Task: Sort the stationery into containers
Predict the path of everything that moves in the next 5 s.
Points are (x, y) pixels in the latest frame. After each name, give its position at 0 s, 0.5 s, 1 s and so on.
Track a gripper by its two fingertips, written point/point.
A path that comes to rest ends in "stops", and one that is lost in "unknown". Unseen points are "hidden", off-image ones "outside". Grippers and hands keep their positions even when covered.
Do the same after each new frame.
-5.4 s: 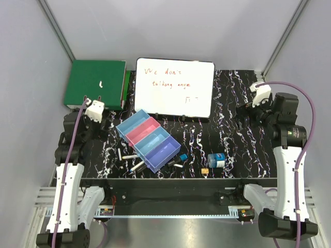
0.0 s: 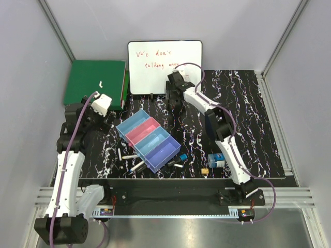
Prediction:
robot's left gripper: (92, 110)/(110, 120) (91, 109)/(109, 119) (92, 114)/(111, 125) (91, 117)/(110, 129) (92, 120)/(109, 133) (88, 121)/(107, 132) (118, 122)/(129, 135) (140, 119)/(151, 130) (142, 125)/(153, 135) (145, 133)/(151, 140) (149, 138)/(149, 138)
robot's right gripper: (168, 98)/(180, 99) (168, 109)/(182, 107) (170, 103)/(181, 91) (167, 122)/(172, 108) (165, 131)/(159, 116) (155, 127)/(151, 110) (194, 105)/(203, 89) (209, 103)/(220, 86) (217, 99)/(231, 82) (219, 98)/(234, 82) (220, 98)/(235, 82)

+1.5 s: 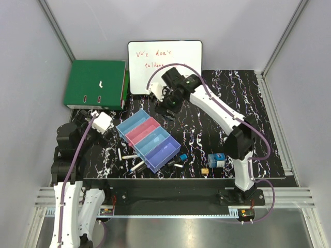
light blue bin: (133, 125) (133, 125) (133, 125) (133, 125) (133, 125) (133, 125) (133, 125) (134, 125) (136, 123) (139, 120) (143, 115)
pink bin: (143, 132) (143, 132) (143, 132) (143, 132) (143, 132) (143, 132) (143, 132) (143, 131) (145, 126) (149, 121) (154, 117)
light blue bin: (152, 143) (152, 143) (152, 143) (152, 143) (152, 143) (152, 143) (152, 143) (152, 141) (155, 135) (160, 129) (166, 123)
purple bin: (162, 154) (162, 154) (162, 154) (162, 154) (162, 154) (162, 154) (162, 154) (163, 153) (167, 150) (172, 145) (178, 137)
robot's left gripper: (91, 117)/(110, 129) (92, 120)/(109, 133) (88, 121)/(107, 132) (118, 122)/(129, 135) (140, 119)/(151, 130) (142, 125)/(153, 135) (145, 133)/(151, 140) (149, 138)/(149, 138) (151, 130)/(151, 130) (156, 125)/(156, 125) (161, 120)/(161, 120)
robot's right gripper: (167, 122)/(172, 108) (165, 131)/(159, 116) (155, 127)/(151, 110) (194, 105)/(203, 89) (209, 103)/(220, 86) (217, 99)/(231, 82) (219, 98)/(234, 82) (220, 98)/(235, 82) (221, 102)/(237, 86) stops

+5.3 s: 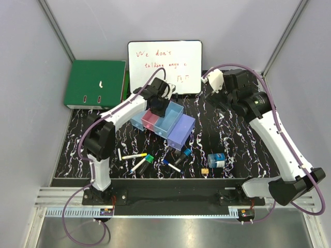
purple bin: (181, 132) (184, 123) (184, 118) stops
robot's left gripper: (163, 116)/(164, 116) (166, 112)/(166, 112) (164, 111)/(164, 111) (165, 111)/(165, 111) (160, 114)/(171, 116) (159, 116)/(171, 119) (160, 111)/(172, 114) (145, 98)/(157, 99) (138, 97)/(149, 99) (135, 100)/(145, 101) (144, 102)/(146, 102)
robot's right gripper: (221, 104)/(236, 88) (220, 108)/(235, 92) (219, 109)/(233, 93) (218, 110)/(233, 94) (215, 112)/(228, 96) (208, 113)/(221, 98) (206, 114)/(219, 100) (204, 115)/(217, 101) (195, 117)/(206, 105) (193, 115)/(204, 102) (192, 116)/(203, 103)

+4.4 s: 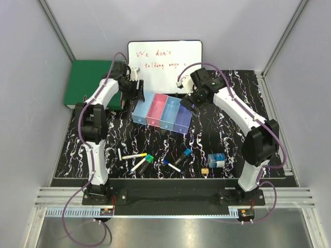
light blue bin: (143, 108) (145, 108) (146, 107) (147, 108) (147, 110) (148, 112) stops
pink bin: (157, 110) (159, 111) (161, 111) (162, 113) (160, 116) stops
light blue bin: (170, 113) (172, 114) (174, 115) (174, 118) (172, 123) stops
purple bin: (184, 116) (186, 118) (188, 119) (188, 123) (185, 130) stops
robot's left gripper: (135, 100)/(145, 101) (143, 102)/(146, 102) (145, 101)/(147, 101) (152, 103)/(153, 103) (151, 110)/(156, 111) (151, 111)/(157, 112) (152, 106)/(158, 108) (153, 100)/(159, 102) (152, 103)/(162, 106) (153, 115)/(164, 119) (156, 118)/(158, 119)

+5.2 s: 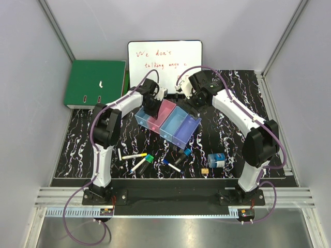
light blue bin: (174, 123) (174, 119) (175, 114) (175, 112) (173, 112) (174, 112) stops
purple bin: (187, 131) (188, 124) (189, 118) (189, 114) (187, 113) (189, 112) stops
robot's left gripper: (156, 118)/(157, 118) (154, 117)/(154, 117) (156, 114)/(156, 114) (154, 114)/(155, 114) (153, 116)/(153, 116) (154, 116)/(154, 116) (156, 119)/(162, 118) (156, 120)/(162, 120) (153, 118)/(160, 118) (156, 113)/(157, 113) (155, 111)/(156, 111)
robot's right gripper: (193, 118)/(204, 105) (192, 116)/(203, 103) (193, 115)/(204, 102) (193, 116)/(204, 103) (190, 112)/(202, 99) (190, 112)/(202, 99) (190, 111)/(202, 99) (190, 114)/(202, 101) stops

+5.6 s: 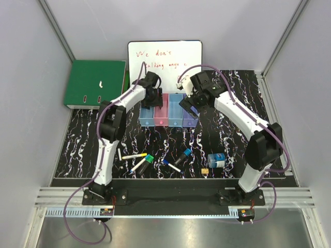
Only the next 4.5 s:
small blue jar: (217, 160) (217, 160) (217, 160) (217, 160) (217, 160) (214, 159) (211, 157) (209, 148) (210, 134) (209, 120)
robot's left gripper: (149, 109)/(160, 108) (146, 105)/(159, 105) (141, 110)/(154, 118) (137, 111)/(147, 124) (139, 109)/(149, 123) (140, 108)/(149, 122) (140, 109)/(150, 123) (144, 113)/(152, 126) (165, 111)/(172, 119) (185, 115)/(191, 123)
robot's right gripper: (192, 116)/(204, 103) (201, 126)/(211, 111) (223, 154)/(223, 135) (225, 168)/(220, 149) (223, 173)/(218, 155) (219, 172)/(215, 155) (213, 162)/(214, 150) (212, 157)/(214, 145) (211, 141)/(216, 129) (210, 127)/(216, 114)

